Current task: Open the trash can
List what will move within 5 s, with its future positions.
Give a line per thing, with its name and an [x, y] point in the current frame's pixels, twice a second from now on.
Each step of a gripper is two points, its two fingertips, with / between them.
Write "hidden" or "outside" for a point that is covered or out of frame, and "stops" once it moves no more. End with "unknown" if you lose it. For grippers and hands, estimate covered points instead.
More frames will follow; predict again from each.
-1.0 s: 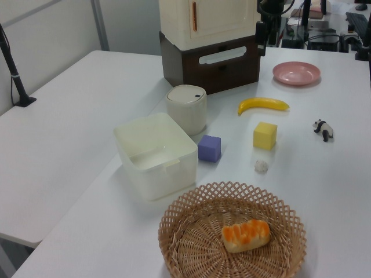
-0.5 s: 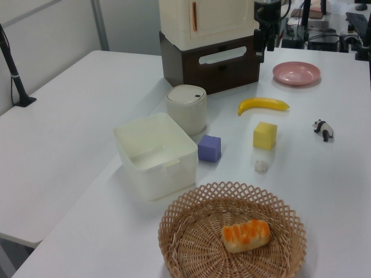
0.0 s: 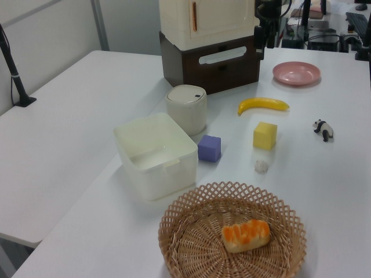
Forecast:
gripper: [271, 49]/[261, 60] [270, 49]/[261, 60] [262, 49]/[253, 59] [259, 55]/[256, 59] [254, 58]/[253, 60] [229, 63]/[227, 65] [198, 63]/[196, 65] [188, 83]/[186, 85] [191, 94]/[189, 96] [191, 94]/[189, 96] [193, 83]/[191, 85]

